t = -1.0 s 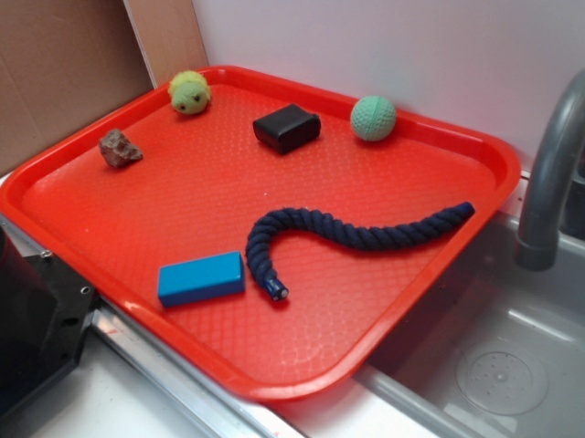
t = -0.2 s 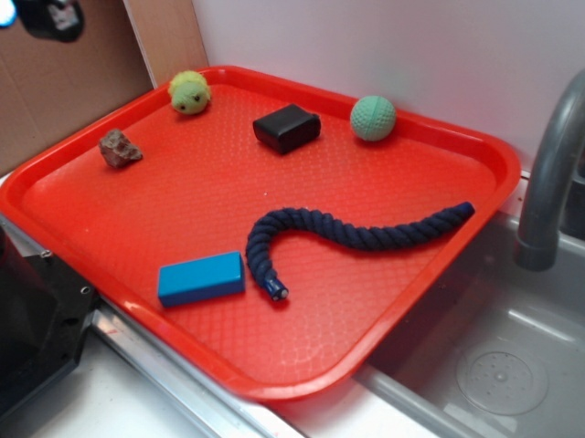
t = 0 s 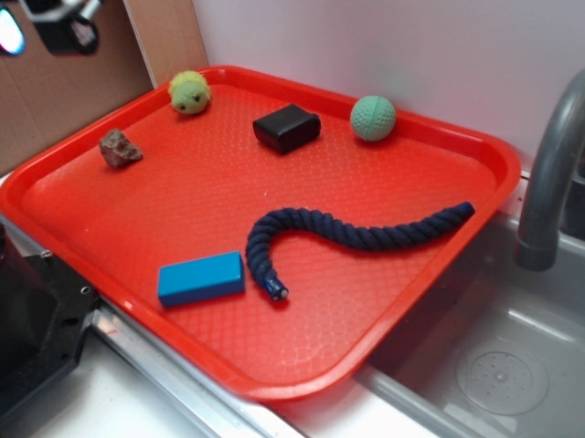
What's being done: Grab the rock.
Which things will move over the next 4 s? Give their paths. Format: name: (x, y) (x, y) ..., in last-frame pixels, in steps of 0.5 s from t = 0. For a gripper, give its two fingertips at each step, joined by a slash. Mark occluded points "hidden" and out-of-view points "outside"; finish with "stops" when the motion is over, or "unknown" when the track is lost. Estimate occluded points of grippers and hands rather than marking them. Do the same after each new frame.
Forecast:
brown rock: (120, 149) (120, 149) (120, 149) (132, 144) (139, 141) (135, 140) (134, 140) (125, 132) (83, 82)
robot's right gripper: (20, 60)/(81, 58) (50, 117)/(110, 110) (90, 152)/(149, 150) (112, 162)/(165, 166) (117, 164)/(167, 169) (120, 162)/(158, 165) (122, 163)/(154, 166) (122, 167)/(154, 170) (77, 127)/(112, 131)

